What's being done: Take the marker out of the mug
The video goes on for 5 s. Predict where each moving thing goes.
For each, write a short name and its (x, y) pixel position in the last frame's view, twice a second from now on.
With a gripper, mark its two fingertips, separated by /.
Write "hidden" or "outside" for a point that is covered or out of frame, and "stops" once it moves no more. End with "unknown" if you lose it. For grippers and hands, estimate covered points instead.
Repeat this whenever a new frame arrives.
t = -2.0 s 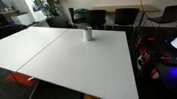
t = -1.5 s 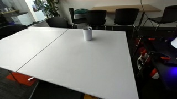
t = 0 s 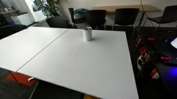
gripper: outside outside outside (104, 1)/(98, 2) (103, 4)/(98, 6) (102, 4)/(97, 6) (98, 7)/(92, 10) (99, 12)/(94, 15) (97, 17)/(92, 20) (93, 21)/(89, 25) (92, 22)/(89, 25)

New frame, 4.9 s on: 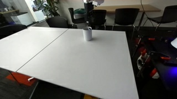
green and white marker: (88, 34) (88, 34) (88, 34) (88, 34) (88, 34) (88, 34) (88, 34) (88, 33) (87, 31) (87, 26) (86, 22)
gripper: (93, 22)/(89, 25) (91, 23)/(89, 25) (90, 25)/(87, 27) (89, 27)/(87, 29) (90, 28)/(88, 30) (90, 28)/(88, 30) (90, 29)/(89, 30) (89, 28)/(88, 29) (88, 27)/(87, 27) (87, 22)/(86, 23) (88, 16)/(87, 17)

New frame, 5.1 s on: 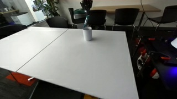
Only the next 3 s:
green and white marker: (86, 20) (84, 21) (80, 25) (74, 29) (74, 33) (77, 43) (79, 48)
gripper: (88, 15)/(87, 15) (87, 14)/(86, 14) (83, 19)/(82, 20) (77, 24)/(76, 25) (77, 29)/(76, 31) (78, 29)/(77, 33) (80, 25)/(77, 31)

